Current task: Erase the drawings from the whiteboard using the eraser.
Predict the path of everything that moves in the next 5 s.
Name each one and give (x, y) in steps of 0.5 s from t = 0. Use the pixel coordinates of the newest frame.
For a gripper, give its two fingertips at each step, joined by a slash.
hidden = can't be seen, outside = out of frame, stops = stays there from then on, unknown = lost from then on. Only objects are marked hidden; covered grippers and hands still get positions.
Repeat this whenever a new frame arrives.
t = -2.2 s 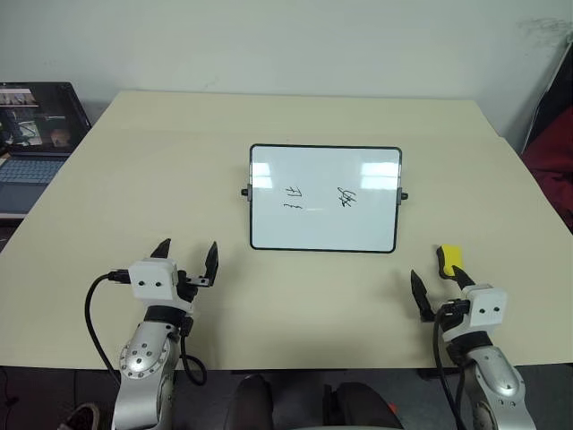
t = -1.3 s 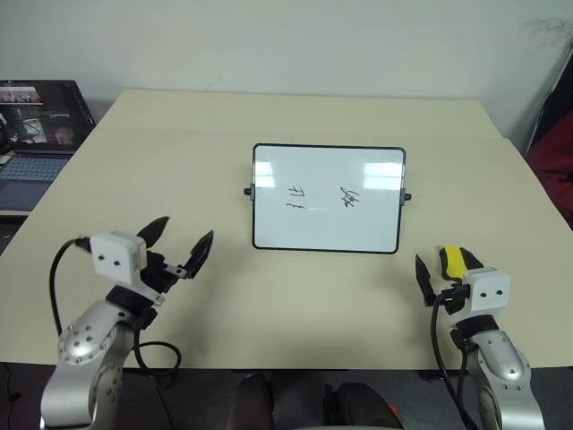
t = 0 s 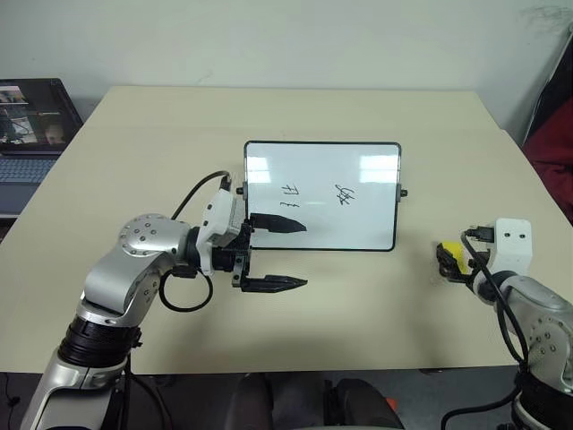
yellow and black eraser: (450, 261) (450, 261) (450, 259) (448, 257) (446, 257) (446, 256) (443, 255) (438, 254) (435, 254) (435, 254) (444, 246)
left gripper: (306, 229)/(308, 281) (310, 228)/(311, 281) (310, 227)/(312, 279) (310, 226)/(313, 278) (311, 227)/(314, 279) (311, 226)/(315, 278) (298, 219)/(307, 267) (285, 217)/(298, 263) (281, 219)/(293, 267) (287, 220)/(296, 271) (268, 211)/(285, 253)
right gripper: (438, 250)/(473, 252) (435, 251)/(466, 252) (437, 252)/(463, 251) (439, 253)/(460, 250) (433, 251)/(458, 249) (433, 249)/(456, 248) (430, 244)/(452, 243) (424, 242)/(448, 241) (421, 243)/(446, 242) (420, 244)/(445, 240) (428, 234)/(453, 233)

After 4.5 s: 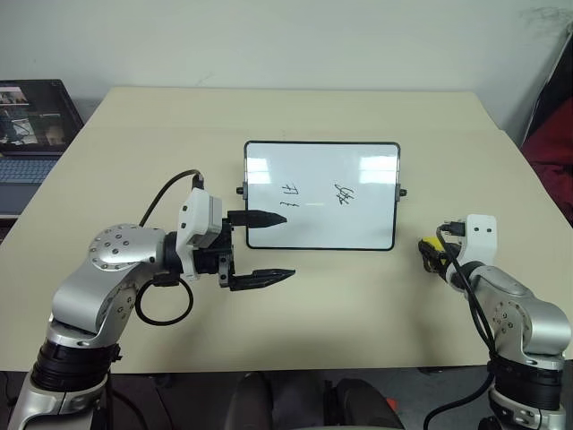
yellow and black eraser: (435, 254) (444, 246) (433, 226) (372, 193) (313, 174) (292, 182) (287, 203) (281, 209) (274, 207) (269, 209) (275, 191)
left gripper: (287, 220)/(296, 271) (268, 211)/(285, 253) (245, 204)/(270, 239) (218, 200)/(248, 229) (211, 202)/(241, 231) (211, 207)/(238, 236) (195, 209)/(223, 236) (188, 210)/(216, 236) (192, 211)/(220, 239) (197, 211)/(223, 240) (199, 210)/(226, 239)
right gripper: (420, 244)/(445, 240) (428, 234)/(453, 233) (415, 216)/(441, 213) (352, 189)/(377, 179) (297, 173)/(317, 160) (281, 184)/(298, 170) (277, 206)/(293, 191) (271, 212)/(286, 197) (264, 210)/(279, 194) (259, 212)/(274, 196) (265, 194)/(280, 179)

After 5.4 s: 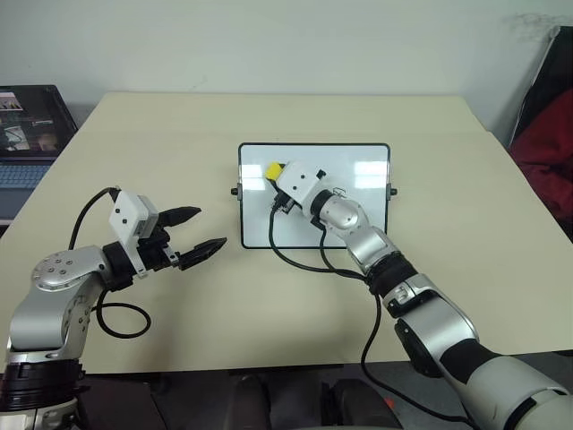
yellow and black eraser: (279, 176) (278, 208) (302, 196) (347, 236) (351, 212) (355, 188) (351, 172) (348, 159) (345, 146) (327, 181) (320, 191)
left gripper: (201, 210)/(227, 238) (208, 204)/(233, 235) (217, 202)/(241, 233) (231, 194)/(254, 229) (244, 193)/(264, 231) (256, 192)/(274, 232) (262, 192)/(278, 233) (255, 191)/(273, 230) (248, 191)/(268, 228) stops
right gripper: (269, 180)/(285, 165) (266, 210)/(282, 195) (282, 195)/(303, 181) (325, 235)/(346, 222) (332, 211)/(352, 198) (339, 187)/(359, 175) (337, 170)/(357, 158) (333, 156)/(353, 144) (328, 142)/(350, 131) (313, 181)/(332, 169) (305, 191)/(323, 178)

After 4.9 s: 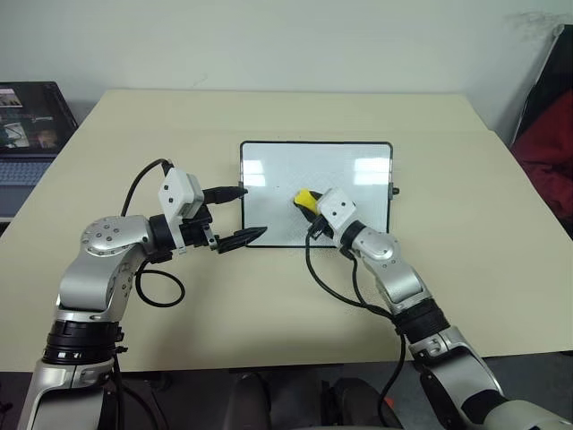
yellow and black eraser: (309, 203) (350, 164) (335, 199) (313, 168) (292, 179) (277, 196) (322, 199) (405, 237) (440, 253) (445, 257) hidden
left gripper: (248, 191)/(268, 228) (249, 190)/(269, 228) (247, 192)/(267, 228) (229, 196)/(251, 230) (202, 197)/(227, 230) (209, 194)/(234, 227) (239, 195)/(259, 233) (291, 211)/(299, 257) (321, 225)/(322, 274) (325, 227)/(327, 277) (248, 190)/(283, 216)
right gripper: (295, 203)/(312, 191) (335, 163)/(355, 152) (321, 198)/(340, 186) (298, 166)/(317, 153) (281, 182)/(298, 167) (263, 199)/(280, 183) (303, 199)/(324, 185) (388, 232)/(412, 224) (423, 244)/(453, 239) (424, 245)/(466, 245) (378, 229)/(419, 219)

